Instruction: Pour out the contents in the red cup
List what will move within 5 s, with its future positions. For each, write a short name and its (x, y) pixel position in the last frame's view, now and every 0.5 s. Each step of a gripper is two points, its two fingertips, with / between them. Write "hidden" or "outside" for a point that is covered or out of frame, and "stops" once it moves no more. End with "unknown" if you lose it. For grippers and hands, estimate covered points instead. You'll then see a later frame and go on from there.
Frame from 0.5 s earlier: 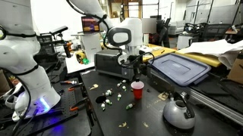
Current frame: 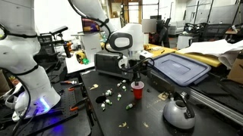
gripper: (137, 85)/(137, 85) (139, 88)/(139, 88) (140, 90)/(140, 90) (141, 91)/(140, 90) (143, 92)/(139, 88) (143, 91)/(139, 87) (142, 87)/(141, 86) (141, 83)/(141, 83) (138, 73)/(138, 73) (125, 70)/(125, 70) (111, 68)/(111, 68)

